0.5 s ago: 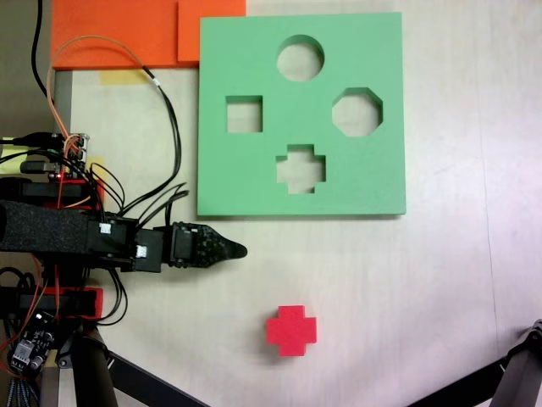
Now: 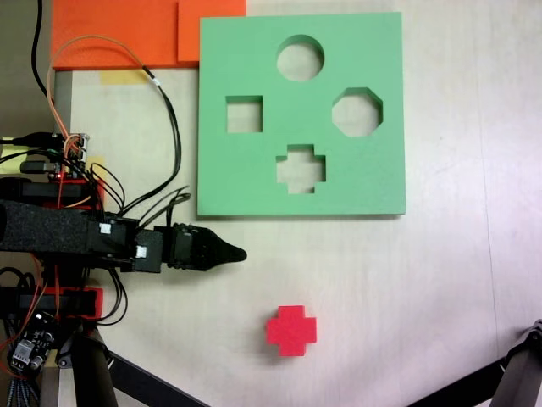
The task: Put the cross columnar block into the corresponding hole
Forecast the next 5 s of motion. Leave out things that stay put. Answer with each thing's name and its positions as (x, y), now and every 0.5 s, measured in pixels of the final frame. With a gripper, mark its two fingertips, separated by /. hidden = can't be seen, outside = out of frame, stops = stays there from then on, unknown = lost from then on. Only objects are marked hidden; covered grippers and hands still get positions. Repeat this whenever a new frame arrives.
red cross-shaped block: (291, 331) (291, 331) (291, 331) (291, 331) (291, 331) (291, 331) (291, 304) (290, 277) (288, 222) (295, 167) (298, 162)
gripper: (246, 256)/(227, 254) (242, 292)/(243, 267) (245, 326)/(244, 277) (270, 368)/(270, 312) (284, 372)/(283, 315) (290, 371)/(286, 316) (286, 366)/(280, 319) (287, 347)/(278, 302) (272, 235)/(271, 188) (288, 198)/(286, 153) (290, 188)/(286, 144)

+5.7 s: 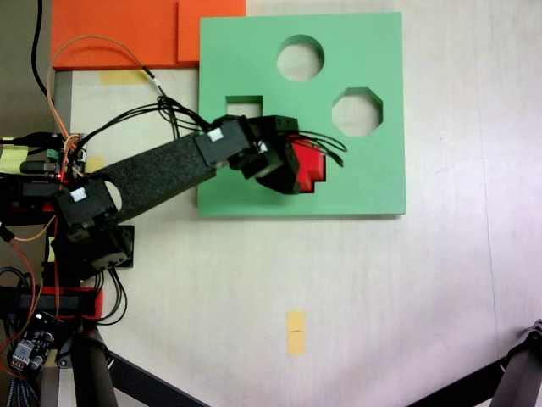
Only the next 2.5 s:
gripper: (300, 188)/(296, 146) (303, 198)/(298, 151) (272, 210)/(252, 159) (277, 225)/(252, 219) (253, 250)/(235, 249) (246, 250)/(226, 250)

